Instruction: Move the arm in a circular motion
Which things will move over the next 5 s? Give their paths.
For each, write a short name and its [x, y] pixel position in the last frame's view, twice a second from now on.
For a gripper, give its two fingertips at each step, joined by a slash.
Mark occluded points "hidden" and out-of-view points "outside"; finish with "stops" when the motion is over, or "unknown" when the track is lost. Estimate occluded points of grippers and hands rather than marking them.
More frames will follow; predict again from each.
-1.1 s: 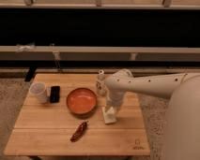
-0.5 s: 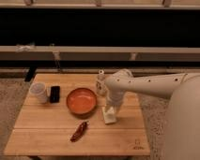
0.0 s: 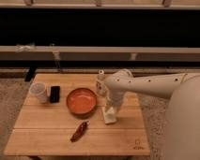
robot's right gripper: [104, 111]/[118, 112] [104, 111]/[118, 112] [104, 111]/[118, 112] [106, 111]/[120, 112] [120, 106]/[134, 108] [125, 90]/[139, 92] [115, 76]/[129, 77] [96, 71]/[109, 70] [74, 77]/[88, 72] [57, 92]/[72, 85] [52, 107]/[67, 98]

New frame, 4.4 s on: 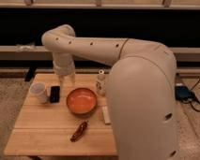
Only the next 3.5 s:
robot's right gripper: [61, 88]/[75, 82] [51, 105]/[65, 96] [67, 113]/[81, 105] [88, 114]/[103, 110] [107, 103]/[121, 103] [115, 93]/[129, 94] [106, 84]/[120, 84] [103, 82]/[117, 82]

